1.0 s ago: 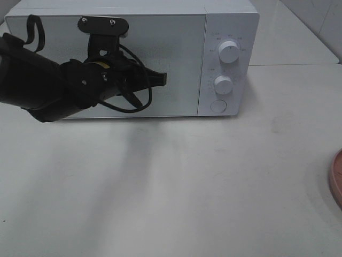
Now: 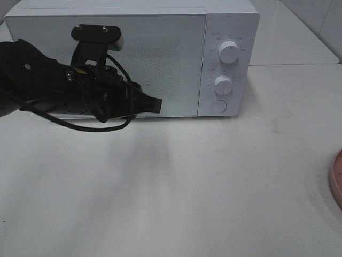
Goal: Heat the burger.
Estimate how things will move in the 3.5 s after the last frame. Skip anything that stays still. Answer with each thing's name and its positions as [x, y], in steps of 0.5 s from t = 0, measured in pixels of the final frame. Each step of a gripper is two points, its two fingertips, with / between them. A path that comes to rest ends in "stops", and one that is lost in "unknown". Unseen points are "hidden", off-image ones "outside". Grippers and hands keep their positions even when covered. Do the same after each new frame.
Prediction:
black robot gripper: [140, 105]/[136, 107] [158, 170]/[152, 179] [66, 152]/[58, 162] outside outside outside outside outside

